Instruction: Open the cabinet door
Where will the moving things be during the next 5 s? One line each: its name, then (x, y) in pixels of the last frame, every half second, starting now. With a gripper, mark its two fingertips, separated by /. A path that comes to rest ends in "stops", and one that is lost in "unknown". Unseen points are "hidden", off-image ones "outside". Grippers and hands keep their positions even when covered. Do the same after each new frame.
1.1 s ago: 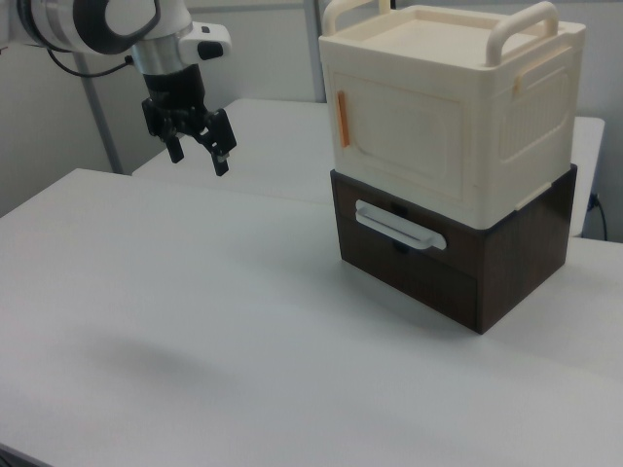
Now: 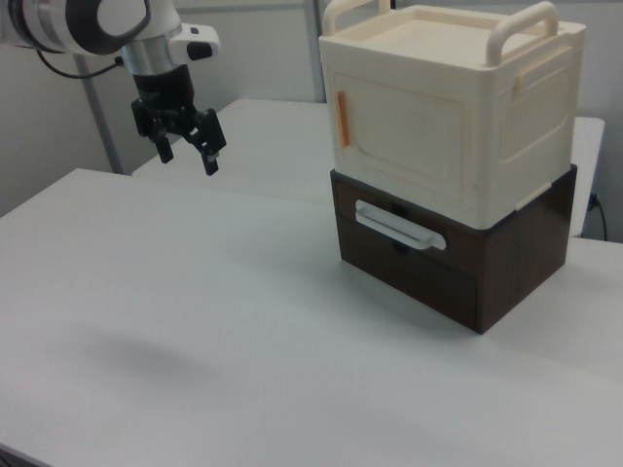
gripper: (212, 172)/(171, 161) (212, 173)/(171, 162) (218, 163)/(177, 154) (252, 135)/(216, 129) (295, 107)/(275, 103) (315, 96)/(297, 91) (334, 99)/(315, 92) (344, 99)/(325, 93) (341, 94)/(336, 93) (341, 94)/(336, 93) (334, 101)/(330, 99)

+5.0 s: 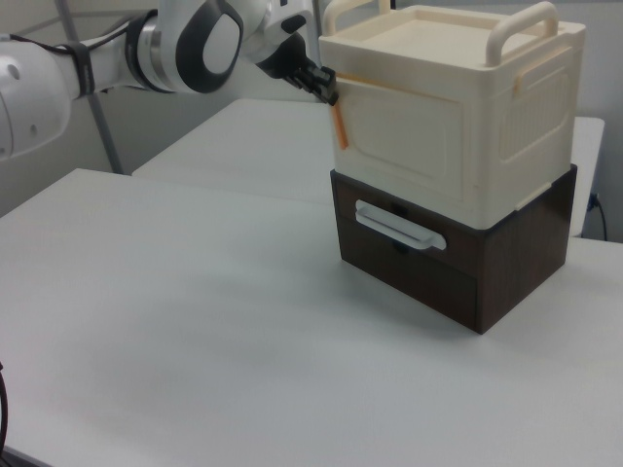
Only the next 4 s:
cream cabinet door with orange handle: (397, 136) (394, 139) (391, 142) (387, 155) (382, 169) (376, 173) stops
gripper: (335, 100)/(330, 99) (327, 108)/(322, 107) (315, 116)/(310, 114) (308, 131)/(297, 128) (333, 165)/(289, 156) (377, 194)/(323, 184) (361, 154)/(307, 140) (254, 122)/(211, 105) (198, 153)/(155, 139)

